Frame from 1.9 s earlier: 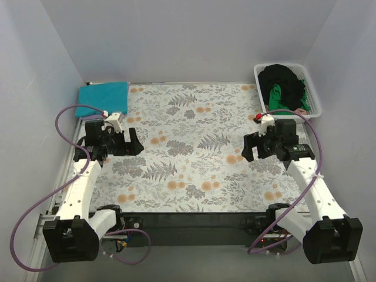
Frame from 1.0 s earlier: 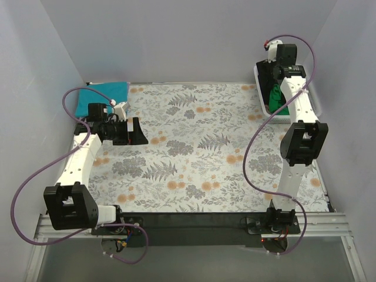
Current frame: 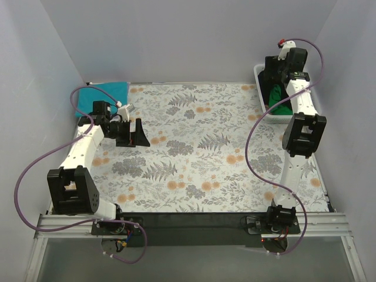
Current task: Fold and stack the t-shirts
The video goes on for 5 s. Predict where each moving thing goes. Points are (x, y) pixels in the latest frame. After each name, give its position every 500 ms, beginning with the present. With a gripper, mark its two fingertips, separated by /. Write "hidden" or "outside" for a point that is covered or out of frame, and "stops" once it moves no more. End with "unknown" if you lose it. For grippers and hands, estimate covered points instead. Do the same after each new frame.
black t-shirt: (283, 85) (283, 85) (283, 85) (282, 77) (280, 67) (286, 62) (282, 75) (246, 86) (196, 119) (185, 140) (184, 143)
robot's left gripper: (136, 146)/(150, 145) (138, 141)/(151, 140) (139, 140)/(152, 139) (139, 138)/(152, 137) (140, 137)/(152, 136) (139, 135)/(152, 134) (138, 134)/(152, 134) (135, 133)/(149, 131) (131, 128)/(145, 125) (134, 131)/(147, 132) (179, 142)/(188, 160)
robot's right gripper: (266, 73)/(283, 71) (270, 75)/(287, 74) (276, 77)/(276, 77) (280, 63)/(280, 63) (295, 33)/(295, 33) (305, 10)/(305, 10) outside (265, 2)/(265, 2) (197, 62)/(197, 62) (195, 118)/(208, 108) (232, 124)/(244, 123)

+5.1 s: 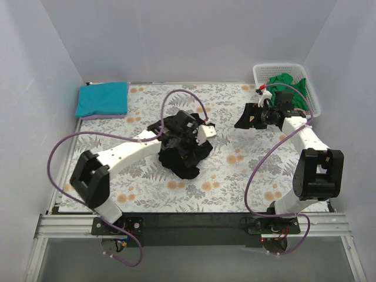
black t-shirt: (184, 143) (184, 143) (191, 129) (225, 146) (230, 154) (230, 154) (223, 151) (215, 152) (209, 159) (203, 166) (203, 166)
robot's left gripper: (190, 144)/(197, 163) (191, 154)/(192, 156) (193, 83)/(194, 84) (245, 109)/(254, 125) (158, 131)/(170, 132) (160, 149)/(170, 148) (168, 150)/(169, 150) (129, 118)/(129, 118) (121, 157)/(131, 159) (153, 126)/(163, 129) (163, 141)/(167, 142)
robot's right gripper: (234, 126)/(246, 125) (235, 133)/(247, 133) (239, 126)/(249, 127) (260, 122)/(272, 123) (244, 155)/(255, 146) (250, 190)/(259, 176) (251, 179)/(252, 178) (243, 138)/(243, 138) (247, 176)/(252, 160) (266, 143)/(274, 137) (268, 152)/(274, 149)

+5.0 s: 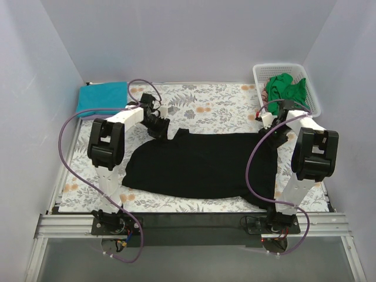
black t-shirt: (203, 166) (196, 173) (195, 173) (195, 173) (195, 173) (195, 173) (195, 173) (188, 155) (184, 155) stops
robot's left gripper: (163, 141)/(167, 142) (148, 142)/(150, 144) (158, 130)/(165, 133) (158, 131)/(168, 135) (158, 131)/(169, 134) (159, 131)/(169, 134) (170, 141)/(173, 142) (159, 113)/(160, 113) (151, 156)/(156, 162) (149, 136)/(158, 142) (164, 127)/(170, 133)
robot's right gripper: (268, 152)/(274, 149) (263, 167)/(265, 165) (264, 133)/(271, 129) (258, 137)/(267, 133) (254, 141)/(261, 137) (256, 138)/(256, 138) (257, 141)/(257, 141) (256, 131)/(256, 131) (257, 133)/(257, 133) (256, 139)/(256, 139) (256, 140)/(256, 140)

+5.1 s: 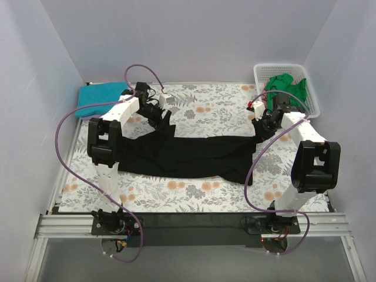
robot's left gripper: (166, 129)/(171, 134) (170, 131)/(175, 136) (171, 135)/(174, 138) (170, 134)/(170, 134) (166, 128)/(168, 130) (166, 131)/(170, 134) (167, 133)/(170, 135) (162, 124)/(162, 125) (162, 132)/(162, 132) stops
robot's right gripper: (256, 140)/(256, 140) (256, 140)/(256, 140) (256, 140)/(256, 140) (256, 140)/(256, 140) (255, 140)/(255, 140) (255, 140)/(255, 140) (255, 140)/(255, 140) (254, 141)/(254, 141) (255, 152)/(261, 147) (252, 153)/(257, 148) (253, 155)/(257, 150)

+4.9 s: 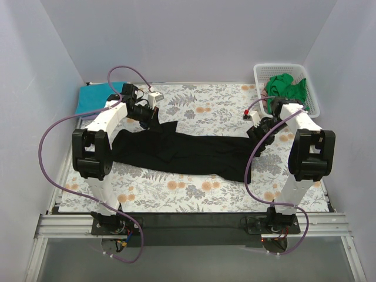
black t-shirt: (183, 152) (183, 152) (179, 124) (175, 95) (175, 108) (186, 146) (194, 178) (194, 175) (193, 159) (193, 158) (193, 163)
robot's left gripper: (162, 131)/(163, 132) (163, 133)/(163, 134) (144, 111)/(145, 111) (96, 50)/(98, 50) outside (53, 52)/(54, 53) (121, 114)/(121, 114) (130, 109)/(131, 109) (128, 94)/(129, 94) (131, 100)/(132, 100) (132, 107)/(132, 108)
robot's right gripper: (252, 155)/(257, 150) (254, 156)/(257, 152) (258, 121)/(258, 121) (294, 54)/(294, 54) outside (333, 50)/(333, 50) (272, 107)/(272, 107) (259, 110)/(259, 110) (259, 97)/(259, 97) (258, 97)/(258, 97) (255, 101)/(255, 101)

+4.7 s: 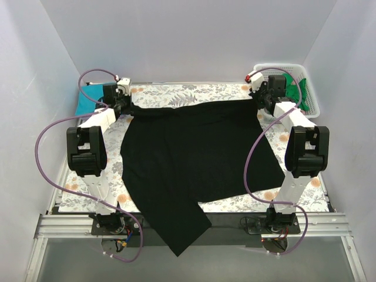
black t-shirt: (193, 160) (194, 165) (196, 170) (196, 173) (196, 171) (194, 166) (194, 162) (195, 163) (195, 166) (195, 169) (196, 172)
robot's left gripper: (132, 108)/(133, 108) (129, 110)/(130, 111) (139, 162)/(139, 162) (140, 162)/(141, 163) (140, 158)/(141, 158) (135, 101)/(136, 101) (135, 114)/(136, 114) (130, 103)/(131, 103) (132, 126)/(133, 127) (134, 139)/(135, 139) (137, 158)/(137, 158)
robot's right gripper: (256, 100)/(256, 100) (258, 106)/(258, 106) (259, 124)/(259, 124) (259, 127)/(259, 127) (259, 122)/(259, 122) (250, 107)/(250, 107) (254, 105)/(254, 105) (251, 92)/(251, 92) (252, 109)/(252, 109) (255, 112)/(255, 112) (256, 122)/(256, 122)

